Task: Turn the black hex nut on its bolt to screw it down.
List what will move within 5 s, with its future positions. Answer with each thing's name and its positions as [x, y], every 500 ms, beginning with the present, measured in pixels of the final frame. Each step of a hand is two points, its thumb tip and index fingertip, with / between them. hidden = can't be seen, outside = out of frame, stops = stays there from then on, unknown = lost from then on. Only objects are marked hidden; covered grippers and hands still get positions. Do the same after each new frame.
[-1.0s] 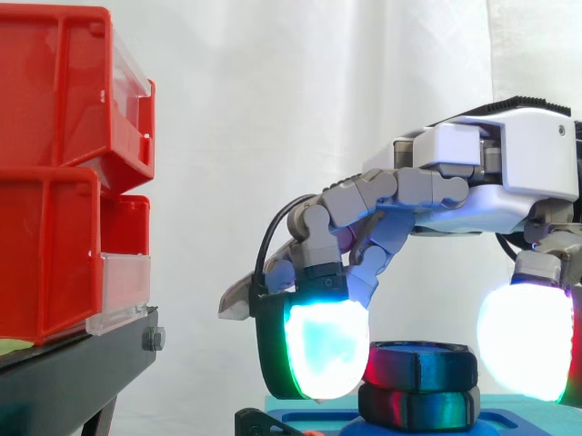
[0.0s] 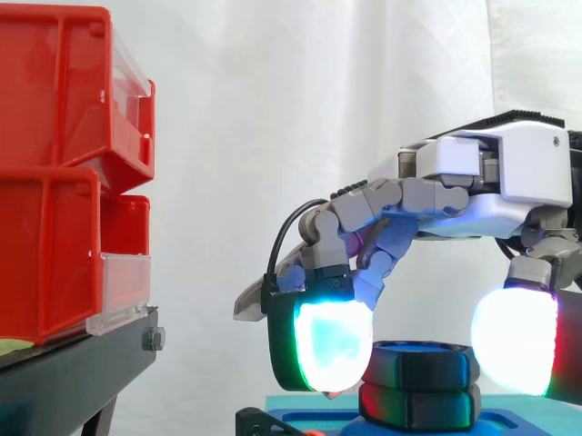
five-fingered robot hand: [503, 381]/[342, 380] [489, 401]/[342, 380] [482, 405]/[341, 380] [482, 405]/[341, 380] [486, 409]/[343, 383] [490, 410]/[344, 386] [494, 414]/[344, 393] [495, 425]/[345, 401] [491, 420]/[342, 397] [489, 419]/[340, 395] [488, 421]/[339, 393]

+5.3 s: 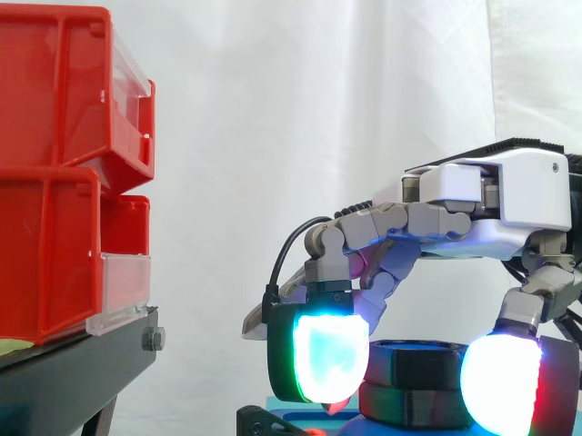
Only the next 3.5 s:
five-fingered robot hand: [487, 421]/[338, 392] [502, 326]/[351, 314] [517, 230]/[363, 236] outside outside outside outside outside

